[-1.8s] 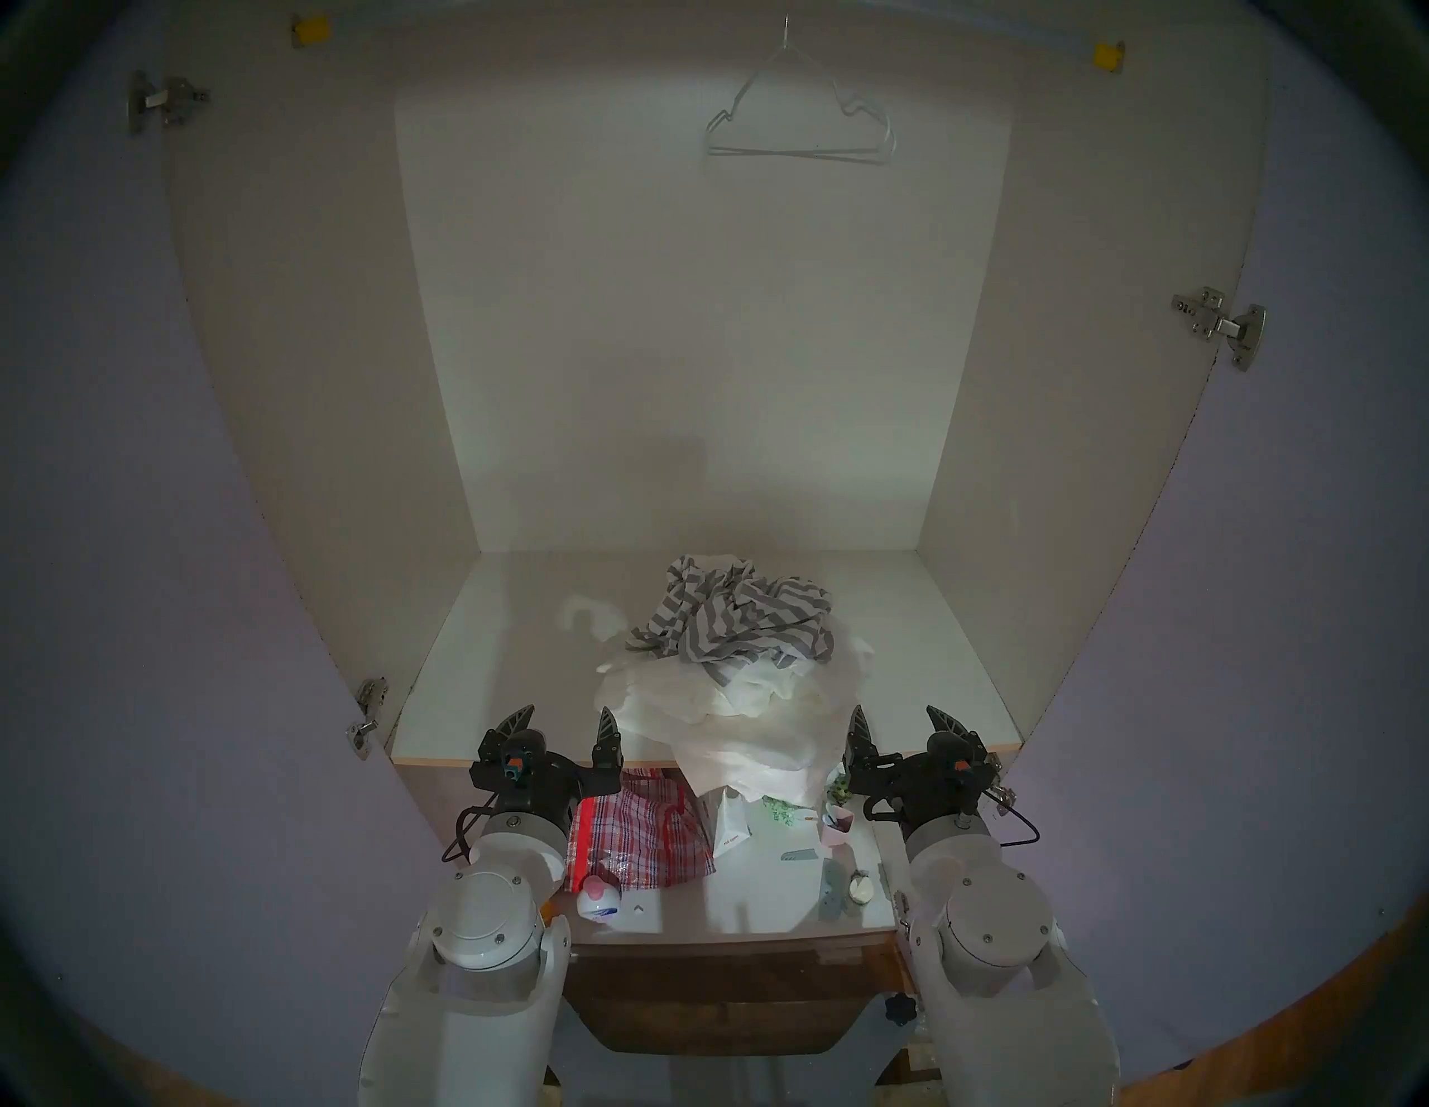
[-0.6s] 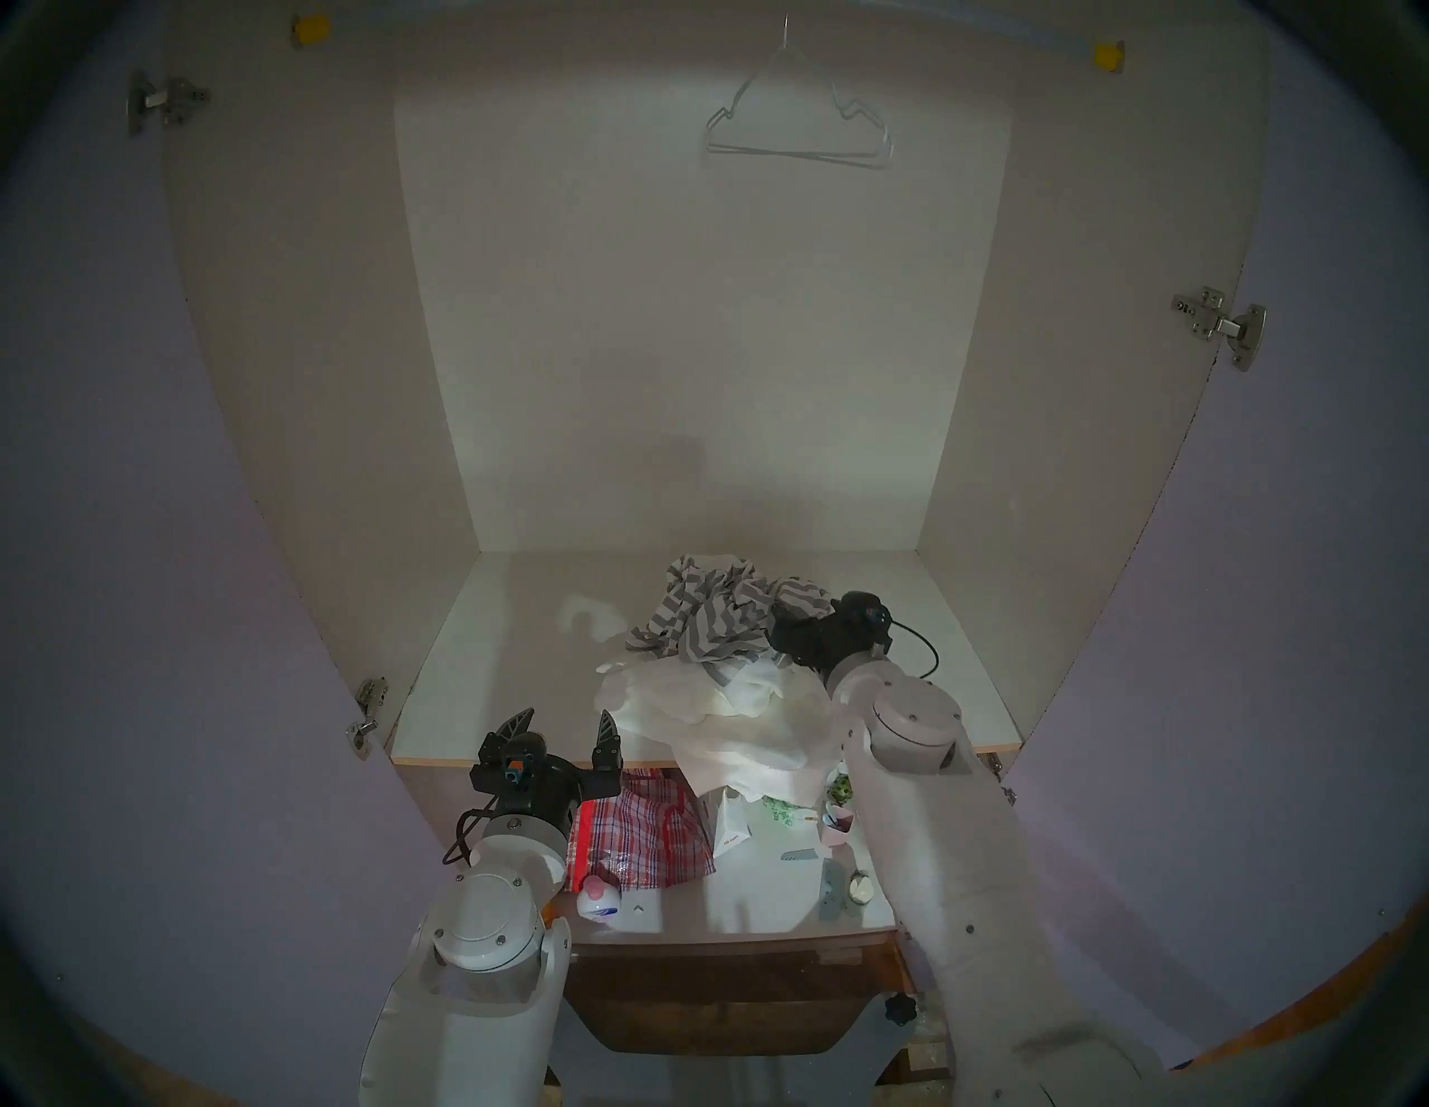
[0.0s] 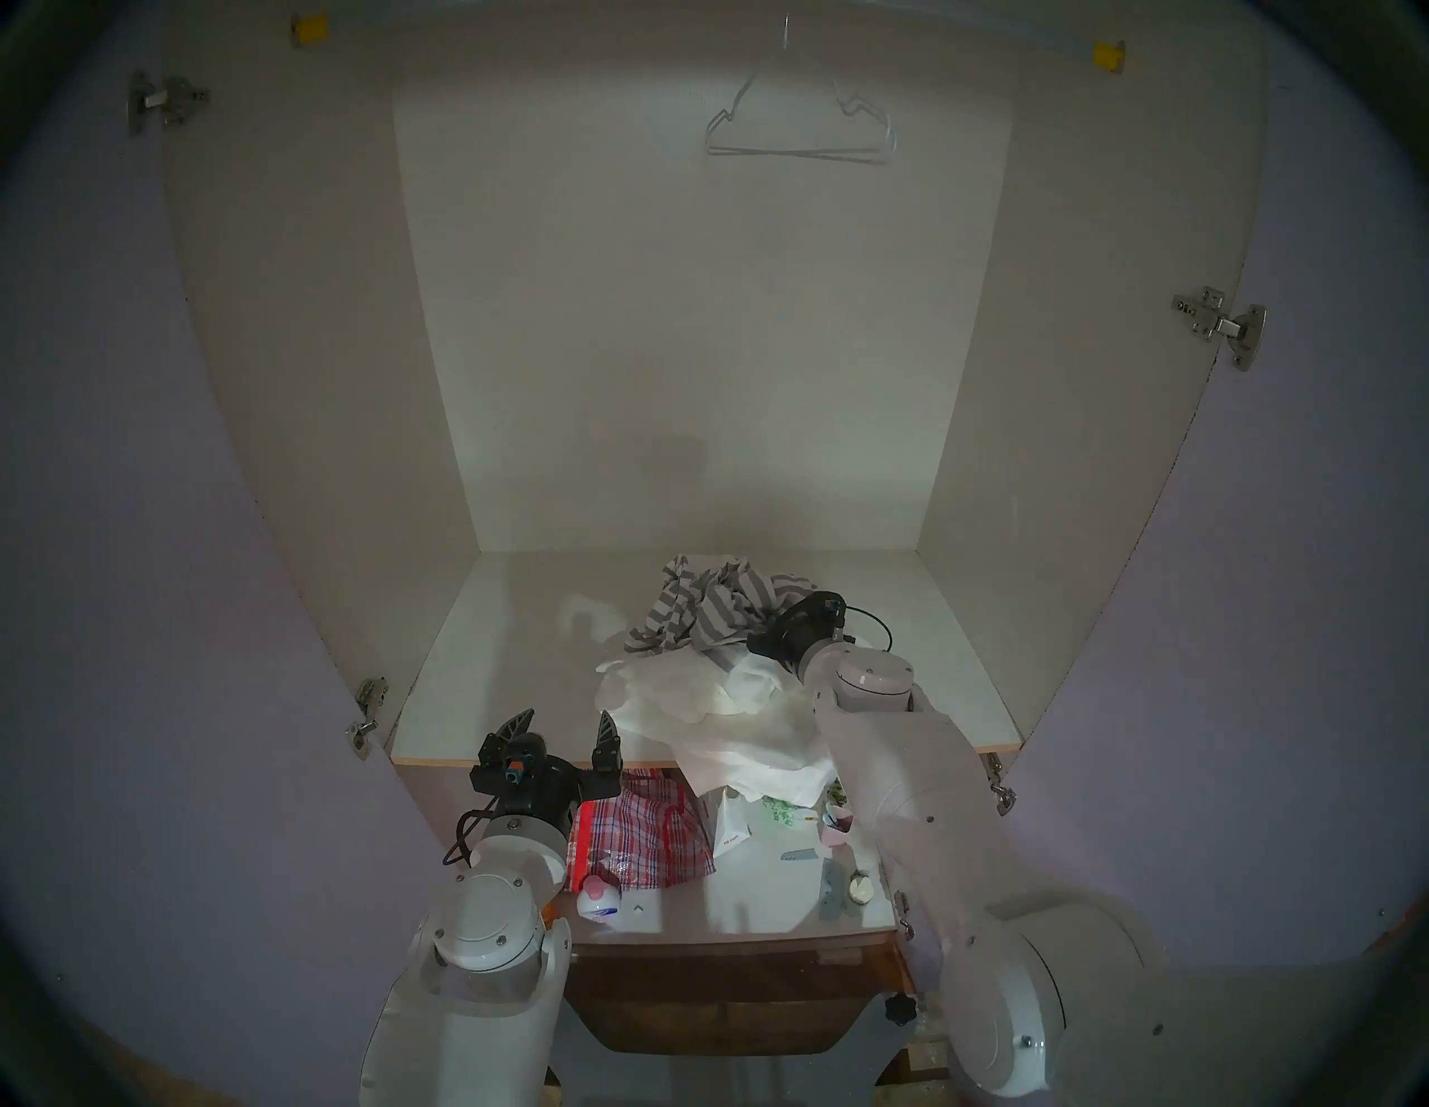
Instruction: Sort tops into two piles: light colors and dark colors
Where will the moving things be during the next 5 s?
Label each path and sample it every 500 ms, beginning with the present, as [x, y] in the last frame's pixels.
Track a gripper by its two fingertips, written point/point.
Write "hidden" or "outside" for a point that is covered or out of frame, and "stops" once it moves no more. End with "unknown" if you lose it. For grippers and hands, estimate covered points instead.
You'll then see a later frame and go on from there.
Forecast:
grey and white striped top: [721, 607] [728, 571] [788, 560] [871, 531] [918, 547] [922, 591] [927, 636] [936, 654] stops
robot's left gripper: [531, 710]/[599, 711] [531, 710]/[599, 711] [531, 710]/[599, 711] [531, 710]/[599, 711] [531, 710]/[599, 711] [531, 709]/[599, 711] [531, 710]/[599, 711] [531, 710]/[599, 712] [531, 710]/[599, 712] [544, 656]/[610, 666] [551, 672]/[614, 689]
robot's right gripper: [773, 619]/[770, 618] [797, 479]/[794, 479] [897, 445]/[894, 445] [960, 363]/[957, 362] [1006, 379]/[1003, 379] [1035, 335]/[1032, 334] [948, 572]/[946, 571] [1005, 508]/[952, 487] [946, 472]/[890, 471] [903, 580]/[857, 601] [921, 588]/[871, 621]

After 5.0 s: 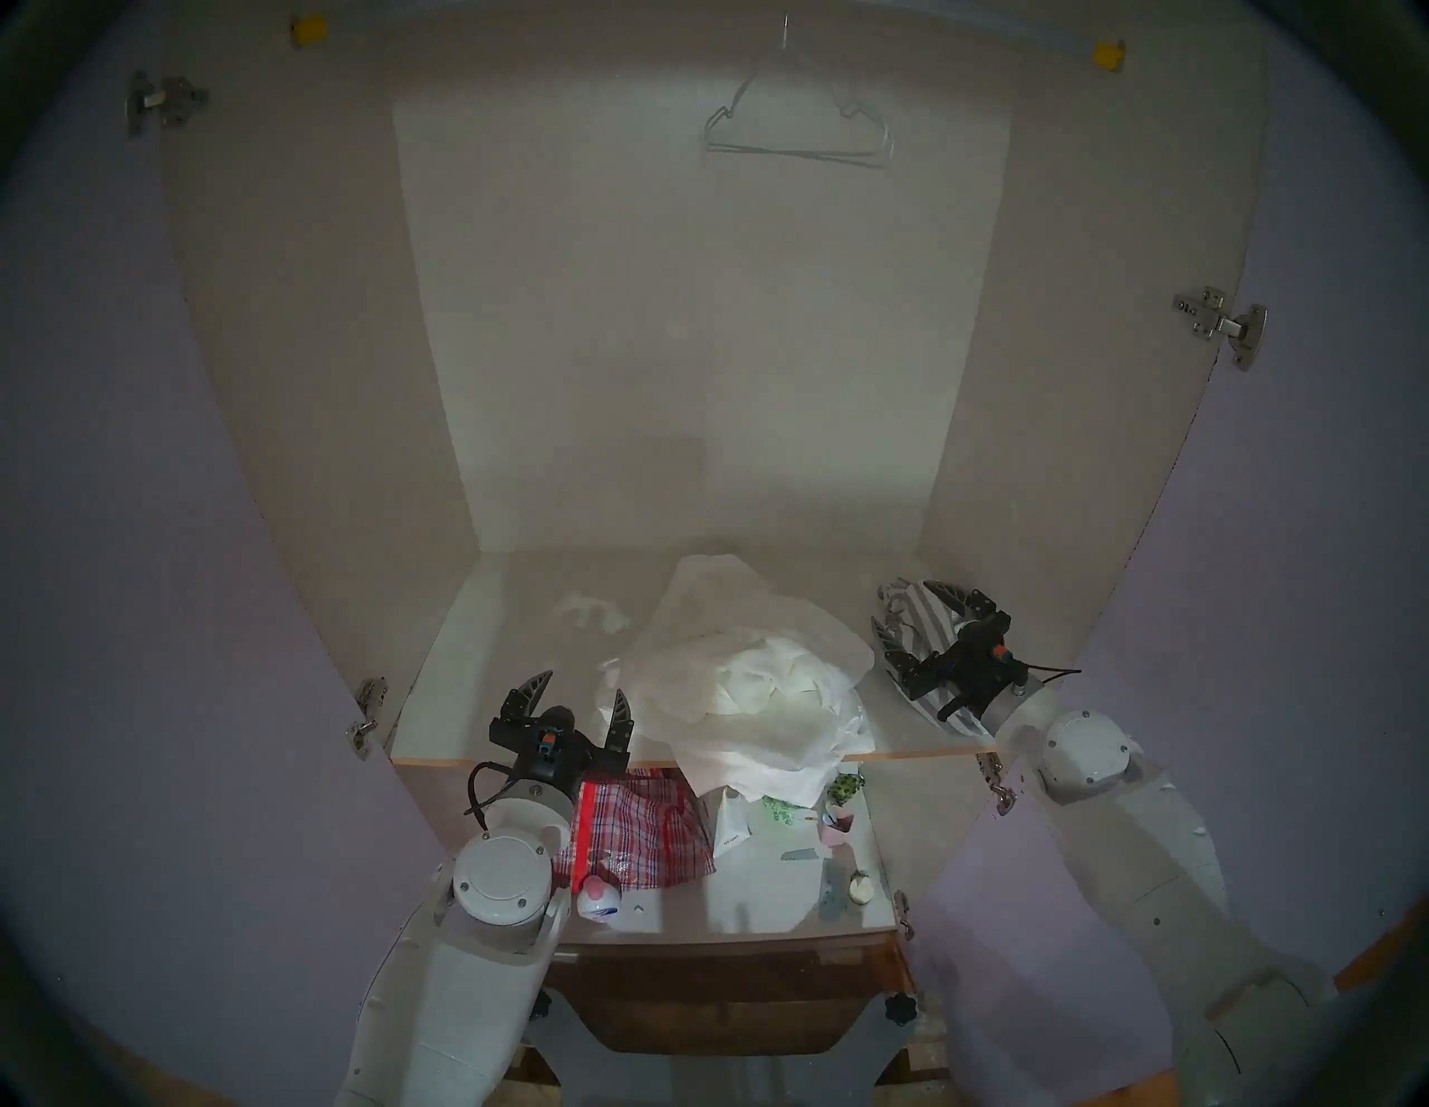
cream white top: [732, 665] [732, 665] [733, 664] [738, 660] [744, 656] [745, 654] [747, 653] [747, 652] [746, 651] [746, 650] [732, 635]
robot's left gripper: [551, 672]/[614, 689] [594, 632]/[650, 658] [653, 631]/[682, 683] [714, 681]/[727, 736] [710, 661]/[712, 722] [694, 614]/[708, 674] [699, 638]/[707, 693] [738, 623]/[747, 684] [711, 586]/[730, 641] [704, 610]/[716, 664] [698, 565]/[700, 567]

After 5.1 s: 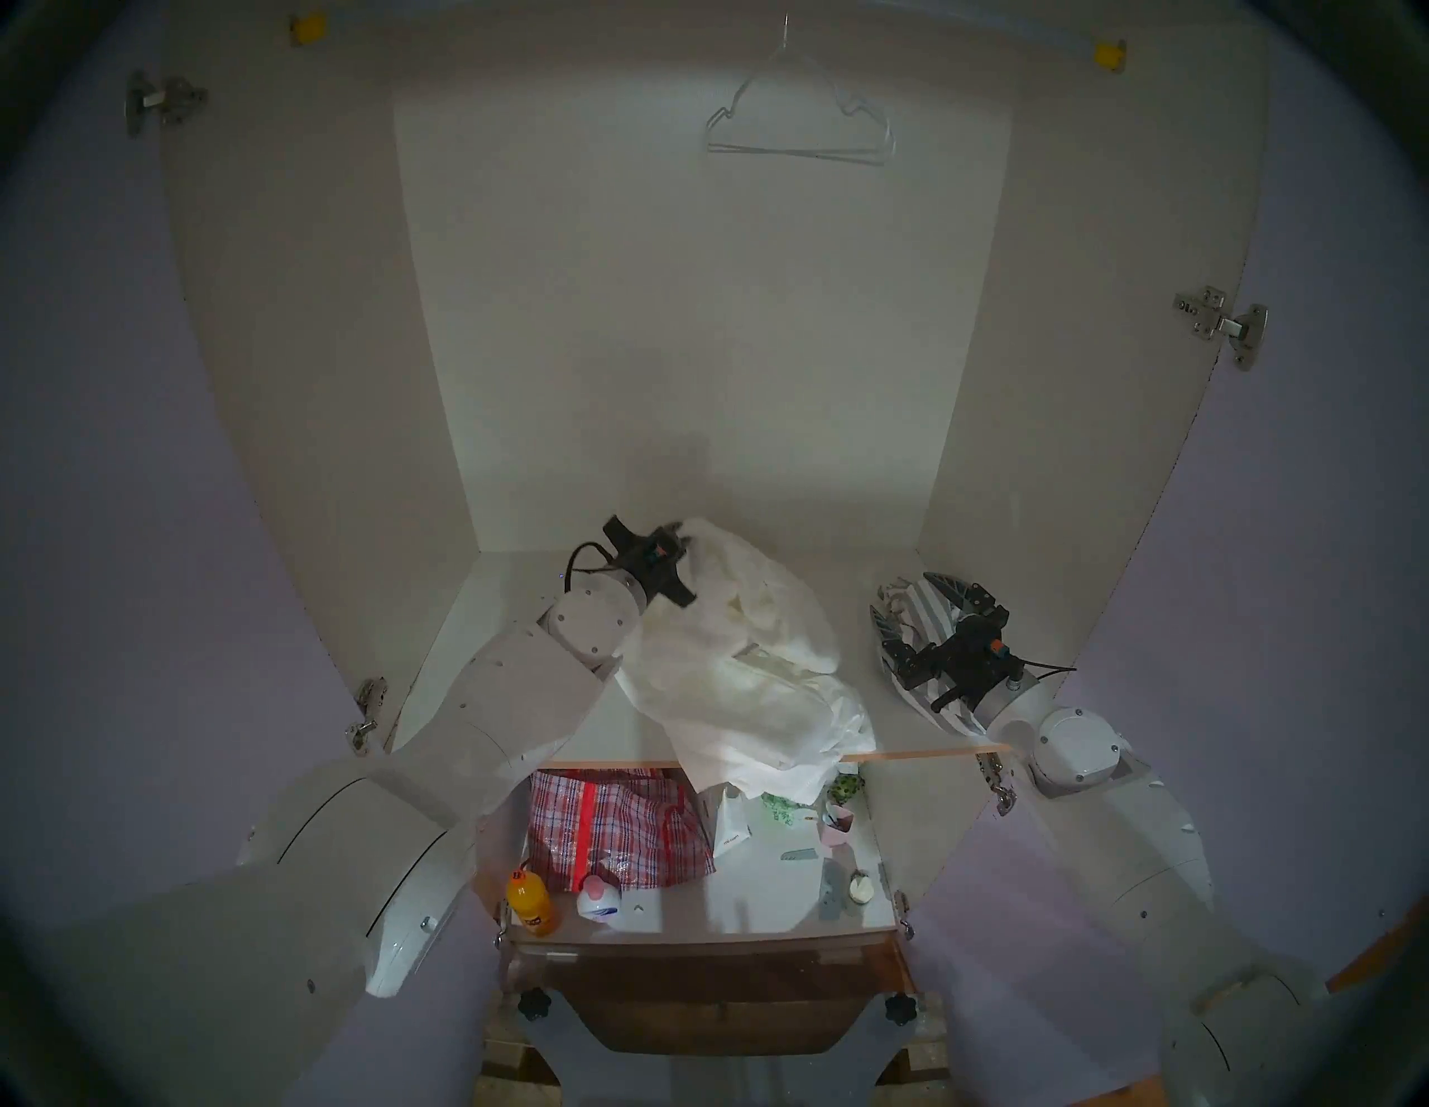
cream white top: [728, 632] [598, 560] [527, 591] [532, 646] [534, 667] stops
robot's left gripper: [685, 524]/[687, 526] [537, 393]/[540, 394] [494, 418]/[496, 420] [521, 569]/[522, 572] [607, 554]/[622, 604] [644, 572]/[661, 622] [693, 654]/[707, 708] [702, 672]/[702, 727] [717, 669]/[714, 722] [713, 683]/[702, 735] [704, 724]/[703, 726]

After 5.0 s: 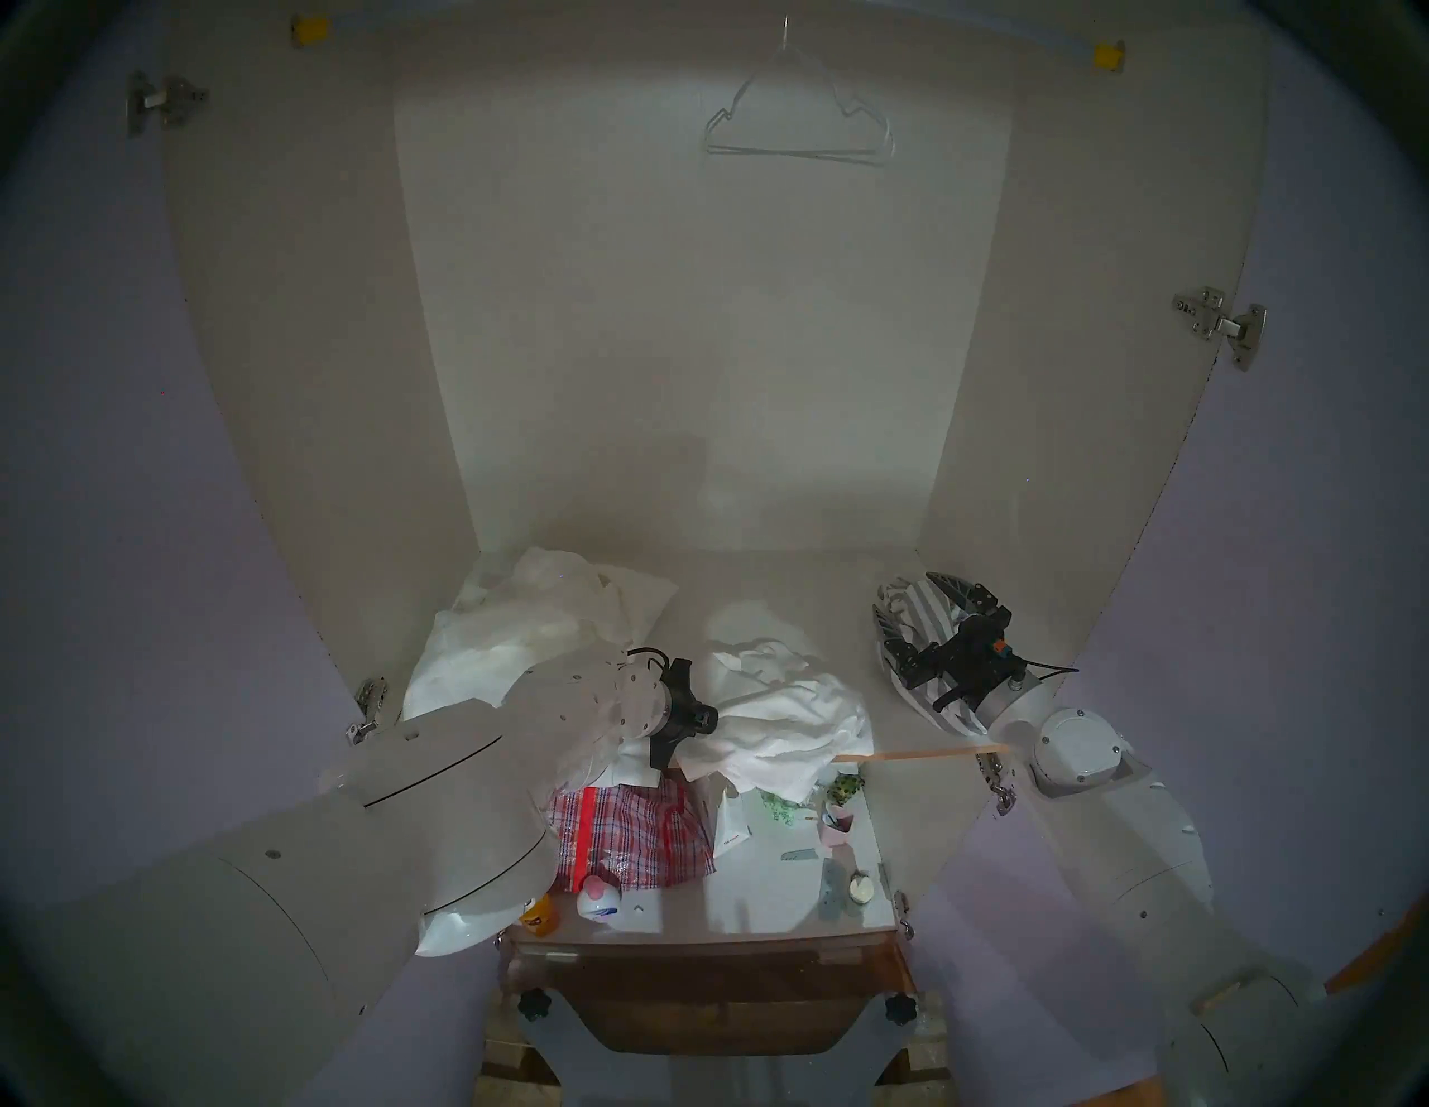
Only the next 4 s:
plain white top: [770, 723] [757, 674] [666, 564] [587, 517] [573, 560] stops
robot's left gripper: [704, 724]/[703, 726] [720, 584]/[720, 586] [620, 361]/[622, 362] [497, 412]/[498, 414] [503, 509]/[508, 522] [517, 411]/[556, 452] [477, 417]/[526, 441] [401, 407]/[464, 414] unknown
robot's right gripper: [924, 579]/[873, 609] [924, 580]/[873, 610] [925, 579]/[873, 609] [924, 579]/[873, 609] [924, 579]/[873, 609] [924, 579]/[872, 610] [924, 579]/[872, 609] [927, 557]/[871, 578] unknown

